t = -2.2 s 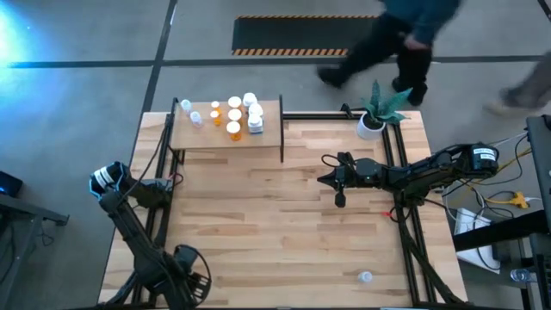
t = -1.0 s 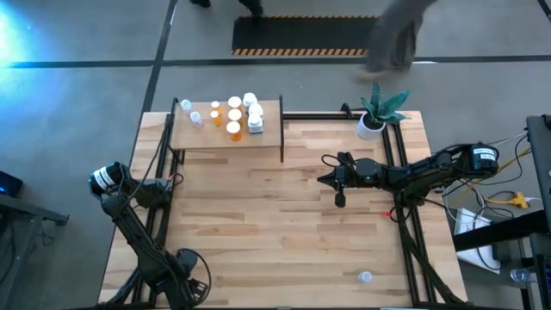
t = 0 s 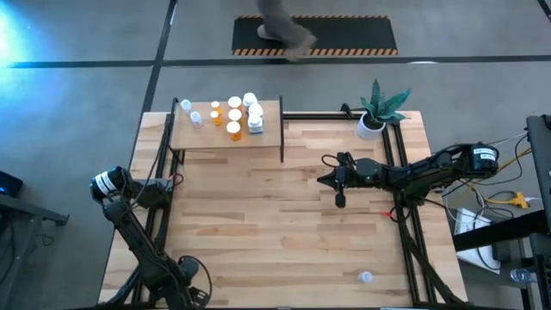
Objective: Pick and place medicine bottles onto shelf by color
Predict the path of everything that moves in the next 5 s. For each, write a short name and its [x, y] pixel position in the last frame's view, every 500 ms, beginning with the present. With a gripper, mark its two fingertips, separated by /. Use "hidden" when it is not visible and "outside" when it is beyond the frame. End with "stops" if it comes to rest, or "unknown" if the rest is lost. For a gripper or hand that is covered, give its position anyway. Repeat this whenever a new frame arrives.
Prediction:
small orange pill bottle: hidden hidden [235, 189] [234, 165] [232, 133] hidden hidden hidden hidden hidden [214, 127]
robot's left gripper: [176, 296]/[187, 303] [184, 296]/[188, 299] [230, 223]/[233, 227] [220, 150]/[223, 155] [222, 133]/[225, 137] [213, 130]/[216, 134] [210, 130]/[213, 134] [208, 128]/[211, 132] [206, 126]/[211, 132] [205, 123]/[211, 130] [224, 130]/[227, 137]

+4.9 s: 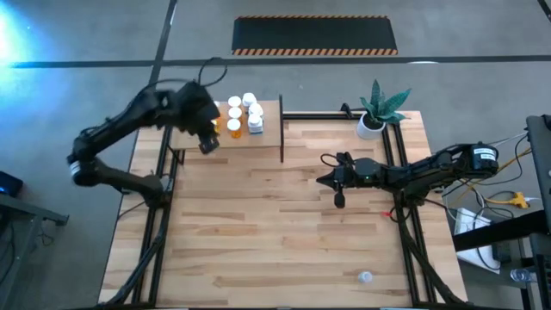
robot's left gripper: [214, 126]/[218, 133] [250, 164]/[250, 167] [246, 173]/[246, 175] [254, 178]/[254, 180] [254, 182]/[254, 184] [254, 183]/[254, 186] [246, 183]/[246, 185] [235, 184]/[235, 186] [237, 187]/[237, 189] stops
robot's right gripper: [316, 180]/[316, 180] [322, 198]/[322, 198] [353, 236]/[356, 226] [364, 286]/[368, 269] [367, 285]/[371, 270] [366, 281]/[368, 274] [338, 259]/[340, 251] [279, 209]/[280, 201] [256, 196]/[256, 189] [255, 197]/[254, 184] [266, 184]/[265, 177]

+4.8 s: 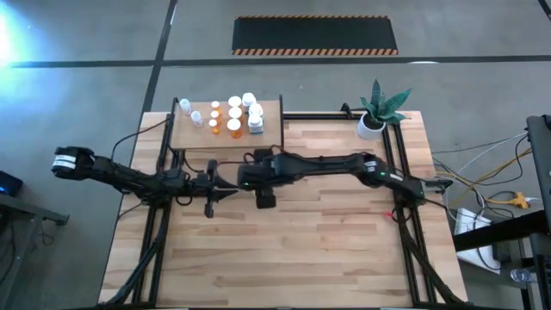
small white medicine bottle: hidden [257, 192] [257, 192] [257, 192] [253, 189] [229, 173] hidden hidden hidden [195, 132] [195, 132]
robot's left gripper: [238, 188]/[238, 190] [249, 190]/[249, 192] [257, 185]/[258, 192] [258, 183]/[262, 195] [259, 187]/[261, 193] [234, 170]/[238, 176] [199, 147]/[206, 150] [193, 130]/[200, 133] [195, 126]/[201, 128] stops
robot's right gripper: [258, 186]/[258, 174] [281, 187]/[281, 187] [304, 185]/[304, 185] [309, 186]/[309, 186] [309, 186]/[309, 186] [309, 186]/[309, 186] stops

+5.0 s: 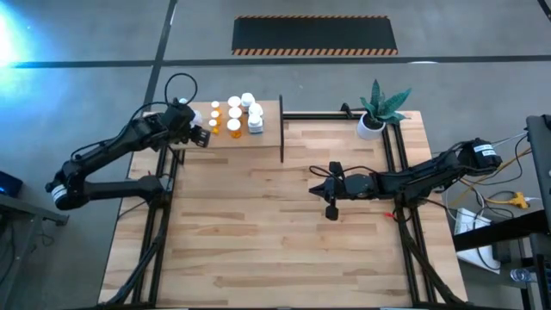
small white medicine bottle: [185, 107] [185, 107] hidden [185, 107] [185, 107] hidden hidden hidden hidden hidden [200, 107]
robot's left gripper: [191, 124]/[200, 128] [188, 114]/[197, 118] [180, 102]/[190, 106] [178, 98]/[188, 102] [179, 101]/[189, 105] [181, 102]/[187, 105] [191, 99]/[197, 102] [195, 101]/[201, 103] [196, 103]/[202, 106] [194, 103]/[204, 107] [191, 94]/[201, 99]

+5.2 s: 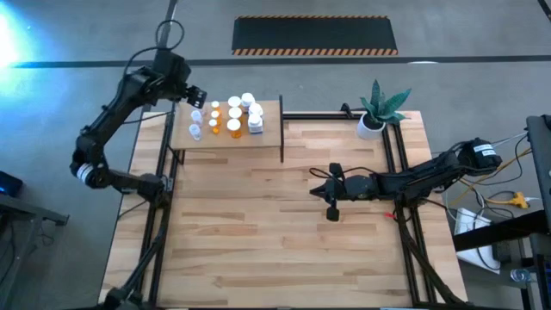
robot's left gripper: [186, 88]/[197, 93] [221, 99]/[222, 101] [241, 91]/[243, 93] [236, 89]/[238, 92] [238, 92]/[238, 92] [239, 95]/[239, 95] [245, 95]/[245, 95] [247, 93]/[247, 93] [247, 97]/[247, 97] [248, 94]/[248, 94] [254, 125]/[254, 125]
robot's right gripper: [310, 192]/[310, 191] [303, 167]/[303, 167] [303, 156]/[303, 156] [307, 154]/[307, 154] [307, 156]/[307, 155] [306, 156]/[307, 156] [306, 157]/[306, 157] [306, 157]/[306, 157] [306, 157]/[306, 157] [309, 157]/[309, 157] [328, 156]/[329, 155]

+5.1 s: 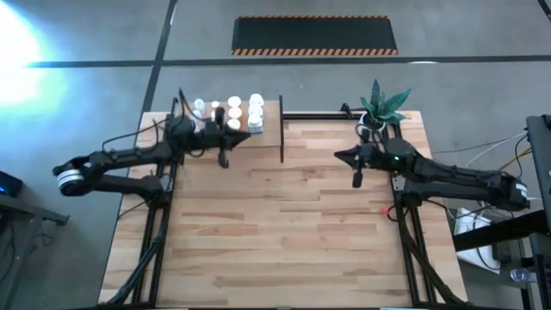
robot's left gripper: [251, 133]/[251, 133] [234, 149]/[234, 149] [225, 150]/[225, 150] [230, 154]/[230, 154] [222, 145]/[222, 145] [215, 145]/[215, 145] [216, 147]/[216, 147] [218, 148]/[218, 148] [220, 149]/[220, 149] [223, 151]/[223, 151] [226, 154]/[226, 154]
robot's right gripper: [333, 154]/[333, 154] [350, 154]/[350, 154] [350, 157]/[350, 157] stops

